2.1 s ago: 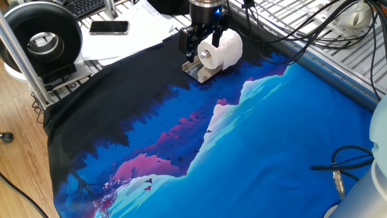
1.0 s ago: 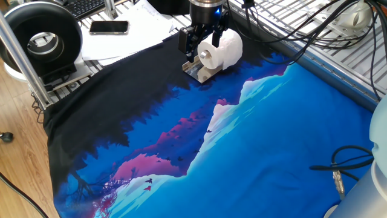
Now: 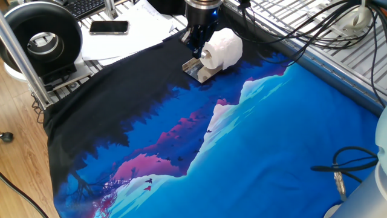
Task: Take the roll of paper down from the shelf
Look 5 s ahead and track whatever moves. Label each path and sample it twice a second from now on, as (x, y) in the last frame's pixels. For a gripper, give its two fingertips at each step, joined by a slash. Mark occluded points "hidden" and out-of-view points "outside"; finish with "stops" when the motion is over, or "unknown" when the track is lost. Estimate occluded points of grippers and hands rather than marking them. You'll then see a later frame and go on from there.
gripper: (196, 57)/(197, 57) (198, 57)/(199, 56) (206, 52)/(208, 44) (217, 49)/(215, 37) (221, 52)/(214, 37) (218, 55)/(207, 40) (217, 54)/(205, 39) (219, 53)/(206, 39) (222, 54)/(208, 40) (224, 55)/(210, 41) (224, 57)/(210, 42)

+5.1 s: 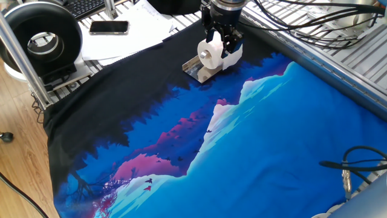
gripper: (224, 57)/(210, 42) (226, 62)/(208, 44) (242, 54)/(219, 39) (248, 43)/(225, 30) (248, 41)/(228, 26) (248, 43)/(229, 27) (246, 43)/(227, 27) (242, 39)/(224, 23) (235, 41)/(219, 24) (228, 45)/(213, 28) (229, 49)/(214, 33)

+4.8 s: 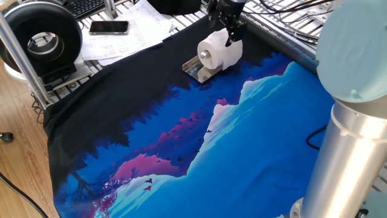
white toilet paper roll: (220, 49) (220, 49) (220, 49) (220, 49) (220, 49) (220, 49) (221, 51) (220, 51) (218, 52) (215, 55) (212, 57)
gripper: (227, 47)/(212, 30) (232, 51)/(217, 35) (228, 49)/(212, 33) (227, 51)/(210, 35) (226, 54)/(210, 38) (226, 55)/(210, 40) (223, 57)/(212, 46) (223, 54)/(210, 42) (220, 57)/(208, 44) (217, 61)/(204, 47) (209, 64)/(195, 47)

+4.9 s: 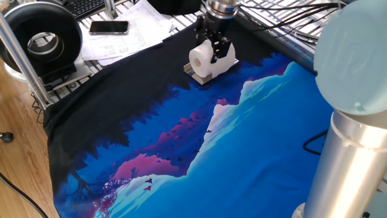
white toilet paper roll: (212, 57) (212, 56) (213, 55) (213, 54) (213, 54) (213, 54) (213, 54) (213, 54) (212, 56) (211, 55) (204, 57)
gripper: (212, 63)/(199, 48) (206, 62)/(192, 45) (205, 56)/(192, 37) (206, 53)/(193, 34) (210, 50)/(197, 32) (216, 52)/(203, 36) (216, 57)/(203, 41) (213, 60)/(202, 46) (208, 60)/(202, 52) (207, 58)/(202, 50) (201, 59)/(196, 51)

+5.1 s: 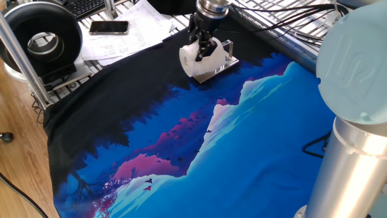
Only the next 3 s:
white toilet paper roll: (203, 57) (193, 58) (182, 63) (170, 69) (168, 72) stops
gripper: (197, 60)/(193, 51) (185, 60)/(182, 52) (175, 62)/(172, 51) (174, 64)/(169, 45) (175, 60)/(174, 55) (184, 52)/(184, 51) (188, 43)/(188, 43)

